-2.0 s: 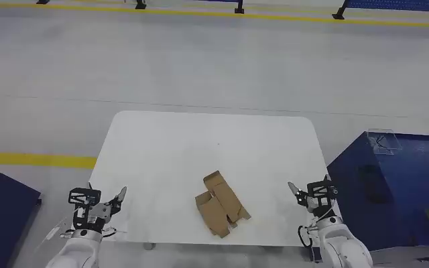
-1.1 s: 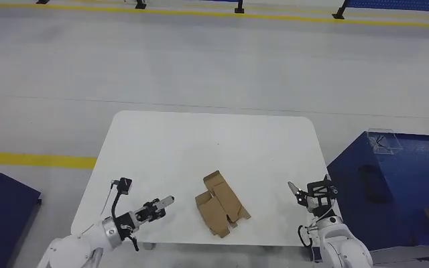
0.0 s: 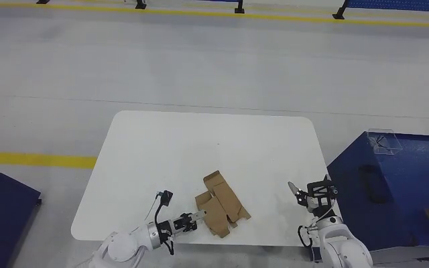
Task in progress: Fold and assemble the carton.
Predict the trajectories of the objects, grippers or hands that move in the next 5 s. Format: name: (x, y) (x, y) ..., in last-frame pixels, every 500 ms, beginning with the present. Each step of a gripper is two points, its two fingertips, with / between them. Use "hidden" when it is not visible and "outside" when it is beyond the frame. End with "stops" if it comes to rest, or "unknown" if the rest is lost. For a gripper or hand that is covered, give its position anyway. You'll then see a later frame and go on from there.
brown cardboard carton: (221, 204) (223, 202) (230, 198) (239, 195) (239, 195) (241, 196) (247, 200) (250, 199) (249, 190) (242, 173) (236, 162)
robot's left gripper: (197, 220)/(204, 212) (209, 215)/(214, 207) (218, 198)/(218, 198) (226, 194)/(226, 194) (224, 191)/(224, 191) (229, 198)/(229, 198) (232, 199)/(232, 199) (218, 191)/(215, 185) (191, 187)/(185, 175) stops
robot's right gripper: (286, 184)/(326, 176) (286, 184)/(326, 176) (286, 184)/(326, 176) (286, 184)/(326, 176) (283, 186)/(315, 177) (276, 183)/(267, 194) (261, 192)/(256, 199) (263, 194)/(263, 194) (265, 195)/(265, 195) (260, 175)/(259, 175) (256, 180)/(255, 180)

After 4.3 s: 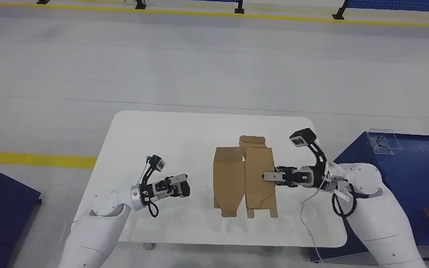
brown cardboard carton: (245, 178) (238, 166) (232, 155) (226, 144) (238, 160) (225, 165) (232, 154) (258, 132) (235, 151) (237, 164) (238, 172)
robot's right gripper: (261, 176)/(261, 176) (252, 179)/(251, 179) (271, 155)/(270, 156) (236, 157)/(236, 158) (262, 159)/(261, 160) (241, 172)/(241, 172) (242, 173)/(241, 173) (282, 124)/(282, 124) (245, 164)/(245, 164) (259, 154)/(260, 154) (239, 183)/(239, 182)

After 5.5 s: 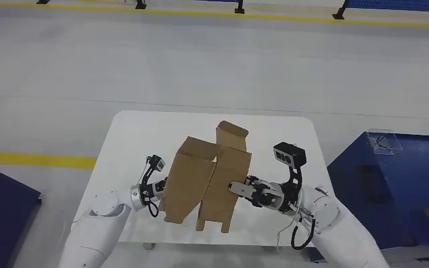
brown cardboard carton: (206, 179) (201, 183) (292, 145) (303, 108) (235, 170) (220, 188) (214, 198) (214, 200) (214, 202) (218, 203) (227, 191)
robot's left gripper: (191, 187)/(185, 175) (191, 187)/(185, 175) (191, 187)/(185, 175) (191, 187)/(185, 175) (181, 175)/(173, 162) (191, 189)/(175, 168) (203, 201)/(199, 190) (201, 195)/(201, 194) (200, 202)/(200, 202) (206, 207)/(206, 207) (202, 202)/(198, 208)
robot's right gripper: (228, 186)/(228, 185) (225, 188)/(225, 188) (285, 164)/(285, 164) (293, 133)/(293, 134) (255, 170)/(254, 170) (236, 186)/(236, 186) (229, 197)/(229, 197) (233, 188)/(229, 195) (264, 157)/(249, 180) (241, 173)/(237, 181) (245, 169)/(245, 169)

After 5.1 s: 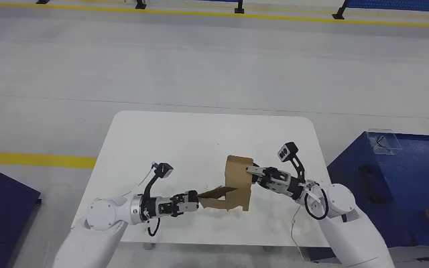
brown cardboard carton: (229, 188) (231, 188) (238, 189) (243, 189) (241, 191) (244, 174) (242, 172) (240, 179) (237, 186) (234, 187) (238, 189)
robot's left gripper: (200, 199)/(195, 207) (203, 194)/(217, 236) (236, 210)/(248, 264) (237, 207)/(249, 260) (237, 207)/(250, 259) (222, 194)/(238, 243) (214, 187)/(233, 235) (186, 177)/(223, 210) (197, 176)/(233, 205) (205, 172)/(234, 196) (223, 183)/(223, 183)
robot's right gripper: (245, 168)/(245, 169) (246, 167)/(246, 167) (242, 170)/(242, 171) (243, 169)/(243, 170) (241, 171)/(241, 172) (256, 149)/(256, 149) (253, 148)/(253, 148) (242, 154)/(242, 155) (235, 161)/(235, 161) (234, 166)/(234, 166) (233, 167)/(233, 168)

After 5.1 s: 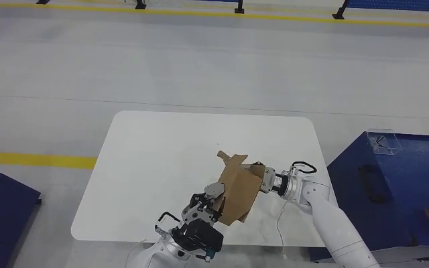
brown cardboard carton: (239, 189) (239, 188) (220, 180) (220, 182) (234, 192) (248, 201) (251, 205) (255, 206) (262, 212) (263, 212) (267, 211)
robot's left gripper: (223, 183)/(224, 183) (224, 183)/(224, 184) (203, 169)/(203, 169) (203, 169)/(203, 169) (216, 179)/(216, 178) (228, 198)/(228, 197) (232, 206)/(232, 205) (237, 211)/(237, 210) (241, 214)/(241, 213) (244, 216)/(244, 216) (247, 219)/(247, 219)
robot's right gripper: (234, 164)/(231, 172) (244, 149)/(231, 191) (298, 139)/(265, 174) (309, 134)/(271, 168) (338, 142)/(287, 167) (325, 149)/(281, 173) (303, 164)/(271, 205) (298, 156)/(268, 202) (284, 167)/(261, 213) (290, 164)/(265, 209) (271, 184)/(263, 202)

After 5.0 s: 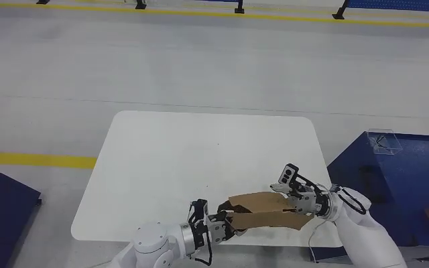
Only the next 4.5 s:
brown cardboard carton: (267, 211) (261, 208) (269, 182) (265, 198) (265, 202) (265, 202) (270, 204) (278, 196) (282, 190) (280, 197)
robot's left gripper: (247, 219)/(247, 219) (245, 231)/(245, 206) (202, 188)/(183, 165) (234, 205)/(229, 215) (242, 203)/(245, 204) (246, 204)/(249, 201) (248, 207)/(252, 206) (230, 192)/(213, 200) (228, 203)/(242, 196) (235, 205)/(252, 197)
robot's right gripper: (271, 184)/(263, 202) (267, 196)/(267, 197) (279, 182)/(279, 182) (276, 197)/(276, 197) (278, 204)/(278, 204) (278, 205)/(278, 205) (276, 204)/(275, 204) (293, 179)/(293, 179) (295, 176)/(295, 177) (290, 184)/(290, 184)

